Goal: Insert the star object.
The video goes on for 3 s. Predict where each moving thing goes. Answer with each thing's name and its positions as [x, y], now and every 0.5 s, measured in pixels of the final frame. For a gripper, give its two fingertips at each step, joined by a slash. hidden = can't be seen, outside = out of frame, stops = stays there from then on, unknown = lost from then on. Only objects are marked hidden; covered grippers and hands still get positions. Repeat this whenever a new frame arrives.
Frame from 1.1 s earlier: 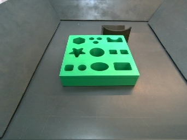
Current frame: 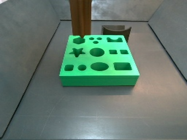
brown star peg: [81, 15] [81, 26] [81, 37] [77, 38] [79, 39] [78, 44] [77, 51]
robot gripper: outside outside [73, 23]/[87, 23] [69, 25]/[83, 24] [72, 25]/[85, 25] [71, 31]/[84, 31] [70, 39]/[83, 39]

